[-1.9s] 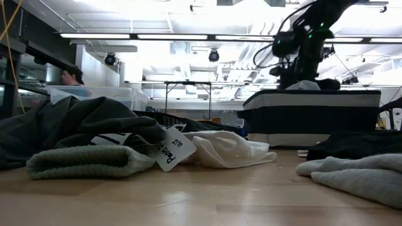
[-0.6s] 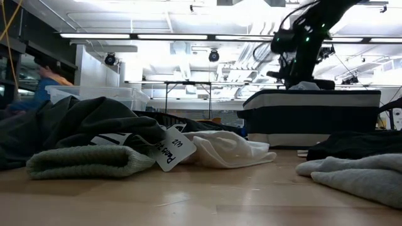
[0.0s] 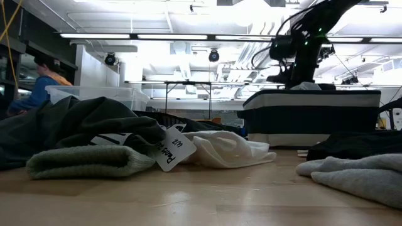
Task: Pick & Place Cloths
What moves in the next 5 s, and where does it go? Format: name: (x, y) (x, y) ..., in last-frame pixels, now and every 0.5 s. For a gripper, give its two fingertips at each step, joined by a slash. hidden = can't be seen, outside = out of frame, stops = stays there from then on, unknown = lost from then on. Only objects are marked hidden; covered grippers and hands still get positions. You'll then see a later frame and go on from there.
dark green garment with white print: (80, 131) (80, 131) (80, 131) (80, 131) (80, 131) (80, 131) (80, 131) (80, 131) (84, 126) (90, 105) (106, 73)
robot's left gripper: outside outside outside (132, 26)/(128, 11) (137, 68)/(129, 49) (138, 93)/(122, 82) (120, 116)/(99, 113) (113, 123)/(102, 122) (105, 117)/(104, 117) (136, 46)/(136, 45) outside
robot's right gripper: (293, 113)/(293, 113) (290, 83)/(297, 86) (292, 51)/(301, 60) (298, 31)/(304, 42) (313, 19)/(312, 33) (327, 17)/(324, 33) stops

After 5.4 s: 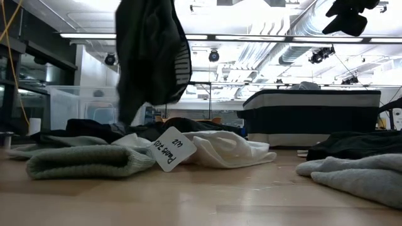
dark green garment with white print: (151, 50) (147, 30) (134, 35) (122, 57) (111, 80) (109, 99) (109, 102) (115, 103) (117, 104) (114, 107) (113, 109)
robot's left gripper: outside outside outside (120, 6)/(120, 6) (116, 34)/(116, 34) (103, 68)/(103, 68) (103, 78)/(103, 78) (115, 78)/(115, 78) (135, 77)/(135, 77) (112, 79)/(112, 79) (100, 103)/(100, 103)

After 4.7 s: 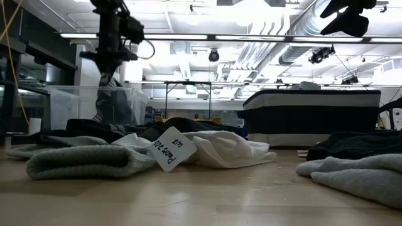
robot's left gripper: (106, 85)/(106, 85) (98, 111)/(98, 111) (101, 109)/(107, 110) (106, 84)/(117, 83) (123, 42)/(129, 37) (140, 7)/(141, 4) outside outside outside outside outside
robot's right gripper: (320, 20)/(321, 35) (320, 20)/(321, 35) (320, 20)/(321, 35) (321, 19)/(321, 35) (329, 15)/(328, 33) (355, 5)/(355, 28) outside/(394, 23) outside outside outside outside

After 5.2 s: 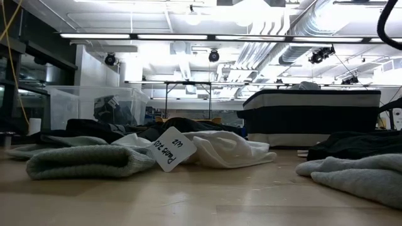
black garment: (364, 148) (365, 146) (368, 140) (344, 101) (289, 60) (250, 43) (233, 35) (229, 28) (240, 33) stops
robot's left gripper: outside outside outside outside outside outside outside (220, 2)/outside outside outside outside

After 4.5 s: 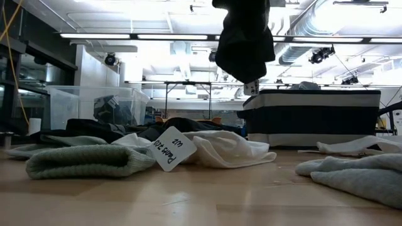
black garment: (245, 33) (242, 34) (236, 35) (206, 30) (162, 28) (126, 39) (116, 61) (107, 83) (101, 98) (96, 108) (95, 110)
robot's left gripper: outside outside outside outside outside (134, 4)/(135, 4) (118, 37)/(118, 37) (124, 61)/(124, 61) (119, 80)/(119, 80) (108, 103)/(108, 103) (102, 116)/(102, 116)

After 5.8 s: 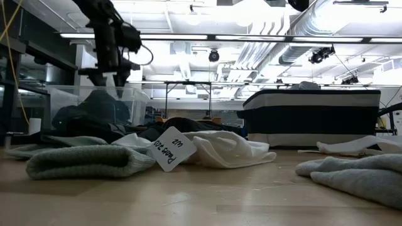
white sock: (366, 146) (366, 146) (366, 146) (366, 146) (366, 146) (366, 146) (365, 147) (361, 144) (331, 120) (277, 70) (255, 36)
robot's left gripper: (106, 99)/(119, 98) (118, 75)/(128, 65) (119, 67)/(127, 56) (119, 64)/(125, 53) (119, 65)/(125, 53) (119, 65)/(125, 53) (119, 65)/(125, 53) (129, 62)/(135, 49) (144, 54)/(150, 39) (166, 34)/(169, 12) (179, 11)/outside
robot's right gripper: outside outside/(269, 4) outside/(281, 3) outside/(293, 18) (336, 58)/(353, 74) (381, 110)/outside (387, 137)/outside (391, 148)/(398, 150) (327, 103)/(328, 103) (276, 28)/(276, 28) outside

